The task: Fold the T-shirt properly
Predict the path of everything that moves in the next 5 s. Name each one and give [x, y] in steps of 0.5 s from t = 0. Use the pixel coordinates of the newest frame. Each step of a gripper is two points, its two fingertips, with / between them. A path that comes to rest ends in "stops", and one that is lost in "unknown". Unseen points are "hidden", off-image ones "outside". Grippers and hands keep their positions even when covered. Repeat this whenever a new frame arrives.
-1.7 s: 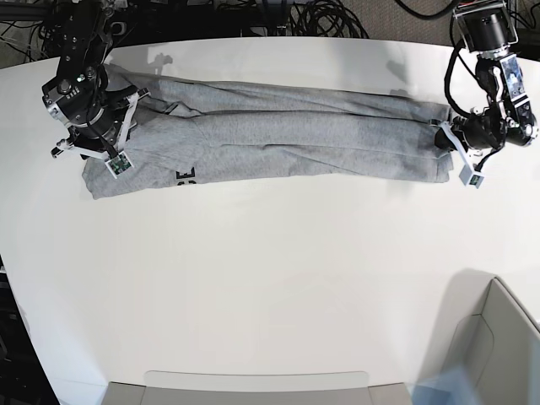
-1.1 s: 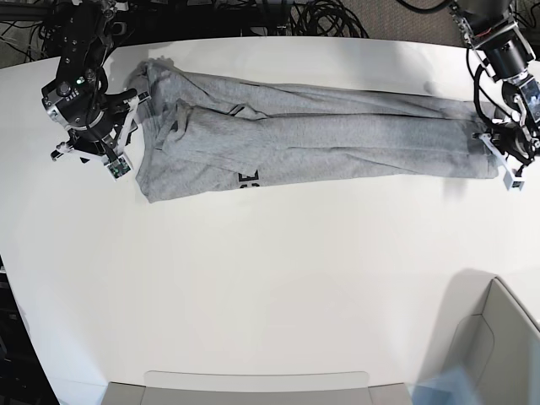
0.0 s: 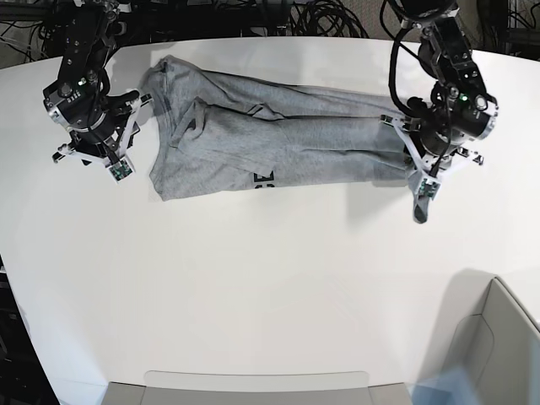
gray T-shirt with black lettering: [275, 135] [276, 135] [277, 135] [278, 135] [278, 135] [278, 135] [278, 135] [298, 141] [264, 149] [211, 155] [250, 153]
robot's left gripper: [413, 152]/[409, 150] [348, 134]/[345, 131] [351, 138]/[333, 123] [354, 150]/[349, 147] [372, 133]/[369, 131] [371, 122]/[368, 120] [370, 122]/[368, 121] [370, 122]/[367, 121] [369, 119]/[367, 118] [364, 112]/[361, 111] [394, 110]/[392, 109]
robot's right gripper: [123, 145]/[108, 153] [123, 145]/[107, 153] [123, 145]/[107, 153] [123, 147]/[107, 155] [190, 168]/[173, 176] [148, 134]/[135, 136] [188, 119]/[175, 122] [216, 130]/[210, 131] [169, 156]/[167, 156] [103, 169]/[100, 169] [203, 171]/[200, 172]

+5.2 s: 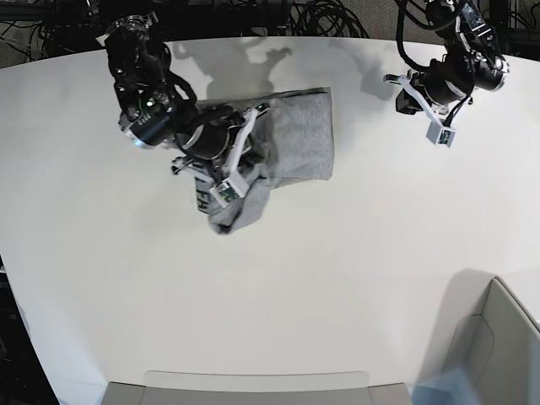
gray T-shirt with black lettering: [266, 152] [270, 145] [275, 132] [274, 133] [278, 135] [310, 171] [319, 180] [346, 189] [400, 200] [422, 199] [443, 197]
robot's left gripper: [395, 106]/[393, 105] [394, 106]/[392, 105] [393, 106]/[391, 105] [271, 96]/[270, 95] [273, 93]/[273, 92] [348, 179]/[347, 179] [308, 193]/[308, 193] [296, 159]/[296, 158] [391, 162]/[390, 162] [441, 190]/[441, 189] [461, 201]/[460, 201]
robot's right gripper: [251, 160]/[248, 161] [296, 127]/[290, 130] [298, 172]/[273, 182] [171, 214]/[171, 214] [202, 185]/[202, 185] [254, 115]/[253, 115] [153, 196]/[152, 196] [138, 151]/[137, 151] [137, 150]/[137, 150] [146, 168]/[146, 168] [158, 154]/[158, 154]

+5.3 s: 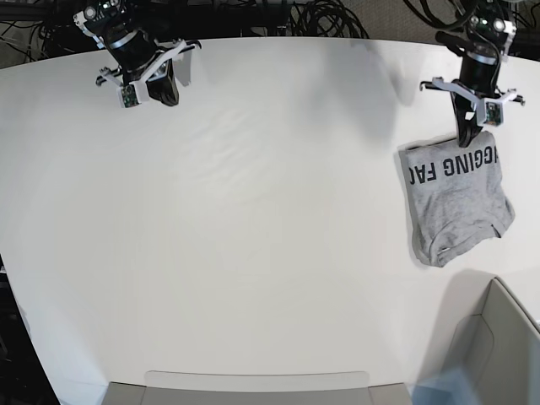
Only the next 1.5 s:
robot's left gripper: [445, 134]/[444, 134] [448, 69]/[447, 69] [444, 13]/[443, 13] [401, 1]/[401, 1]
robot's right gripper: [165, 102]/[165, 102] [148, 47]/[148, 47] outside outside

